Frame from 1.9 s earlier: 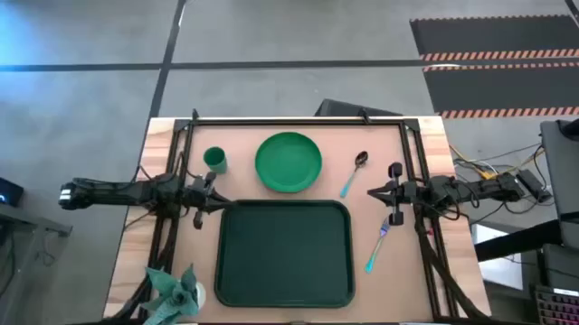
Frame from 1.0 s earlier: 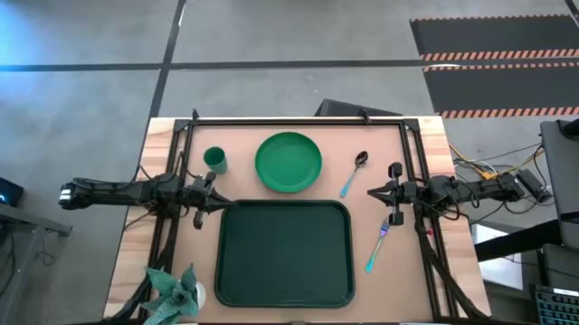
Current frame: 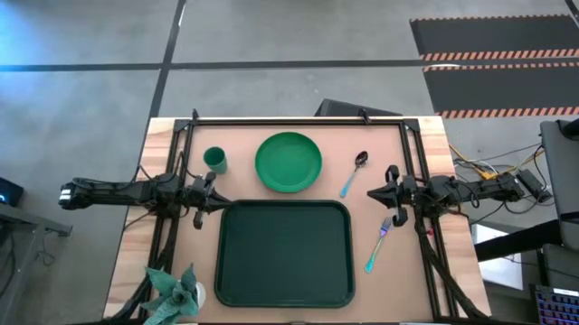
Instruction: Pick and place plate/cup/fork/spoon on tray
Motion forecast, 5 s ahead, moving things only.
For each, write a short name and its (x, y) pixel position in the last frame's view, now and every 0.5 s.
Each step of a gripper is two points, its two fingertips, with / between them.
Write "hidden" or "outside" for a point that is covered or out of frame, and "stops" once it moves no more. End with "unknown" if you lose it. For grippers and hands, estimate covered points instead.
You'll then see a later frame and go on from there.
robot's left gripper: (232, 205)/(232, 205) (232, 205)/(232, 205) (227, 196)/(227, 196) (221, 177)/(221, 177) (216, 173)/(216, 173) (224, 157)/(225, 163) (215, 155)/(220, 163) (213, 161)/(218, 167) (219, 160)/(223, 167) (223, 168)/(224, 170) (221, 166)/(221, 166)
robot's right gripper: (367, 196)/(367, 195) (384, 164)/(384, 164) (371, 145)/(371, 145) (349, 145)/(349, 145) stops

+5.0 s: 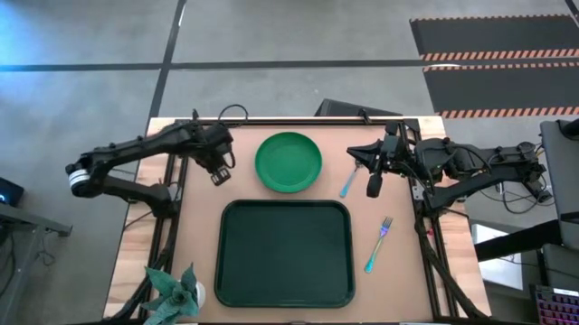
green cup: hidden (231, 190) (245, 215) stops
robot's left gripper: (221, 166)/(221, 166) (227, 201)/(227, 201) (244, 223)/(244, 223) (245, 228)/(245, 228) (245, 231)/(245, 231) (245, 232)/(245, 232) (245, 234)/(245, 234) (245, 235)/(245, 235) (248, 231)/(248, 231) (250, 224)/(251, 231) (246, 180)/(250, 188)
robot's right gripper: (349, 149)/(349, 148) (349, 148)/(349, 148) (349, 148)/(349, 148) (349, 149)/(349, 149) (348, 149)/(348, 149) (347, 150)/(347, 150) (347, 150)/(347, 150) (347, 150)/(347, 150) (347, 151)/(347, 151) (347, 151)/(347, 151) (329, 172)/(329, 172)

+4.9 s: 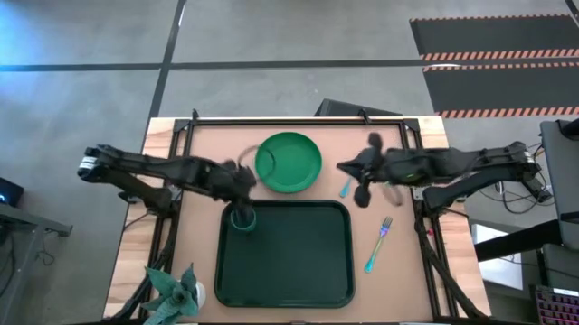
green plate: (288, 162) (288, 162) (288, 162) (288, 162) (288, 162) (288, 162) (288, 162) (293, 158) (296, 165) (304, 210) (298, 233)
robot's left gripper: (249, 191)/(252, 199) (233, 162)/(237, 169) (224, 163)/(228, 170) stops
robot's right gripper: (336, 166)/(337, 166) (299, 181)/(299, 181) (304, 184)/(305, 179) (306, 197)/(306, 188) (303, 188)/(303, 180) (305, 192)/(305, 183) (305, 193)/(304, 185) (302, 186)/(302, 186) (295, 184)/(295, 184) (302, 237)/(302, 237) (294, 263)/(294, 263)

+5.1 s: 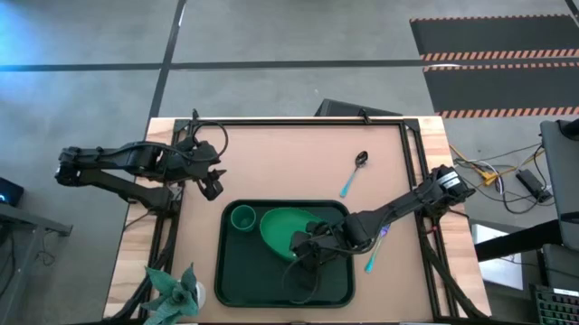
green plate: (296, 236) (282, 246) (277, 265) (285, 261) (287, 258) (282, 258) stops
robot's right gripper: (295, 264)/(295, 264) (274, 283)/(274, 282) (273, 309)/(273, 308) (278, 301)/(278, 301) (268, 293)/(268, 293) (264, 296)/(266, 293) (257, 302)/(259, 297) (296, 265)/(296, 265) (307, 238)/(307, 238) (314, 227)/(314, 227) (318, 230)/(318, 230)

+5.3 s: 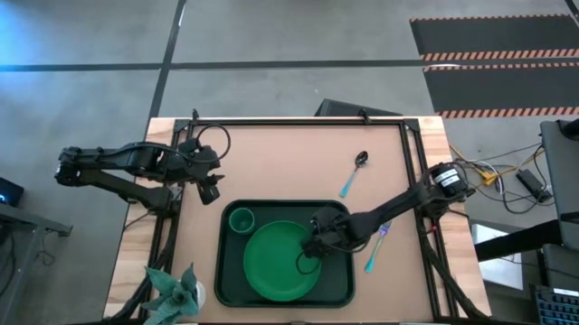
spoon with teal handle: (354, 173) (354, 173) (354, 173) (354, 173) (354, 173) (354, 173) (354, 173) (354, 173) (355, 172) (354, 168) (345, 189)
robot's right gripper: (311, 234)/(311, 234) (310, 238)/(310, 237) (330, 213)/(330, 213) (339, 188)/(344, 187) (350, 179)/(360, 180) (346, 171)/(355, 173) (345, 173)/(353, 177) (350, 176)/(355, 179) (352, 178)/(353, 178) (355, 165)/(356, 165) (341, 189)/(341, 189)

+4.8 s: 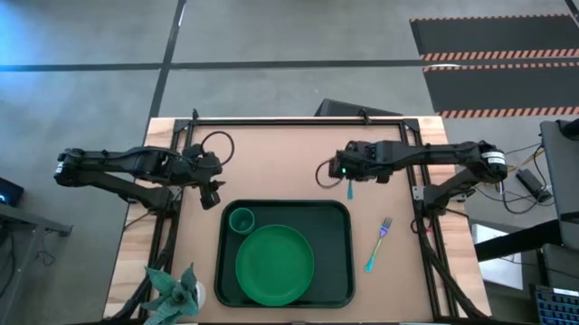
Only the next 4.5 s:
spoon with teal handle: (351, 169) (332, 228) (327, 265) (327, 267) (328, 264) (326, 257) stops
robot's right gripper: (347, 173)/(347, 173) (330, 235)/(330, 235) (325, 272)/(326, 272) (325, 273)/(325, 273) (327, 271)/(327, 271) (323, 261)/(323, 261) (323, 258)/(323, 258) (322, 258)/(323, 258) (320, 256)/(322, 256) (351, 242)/(353, 242)

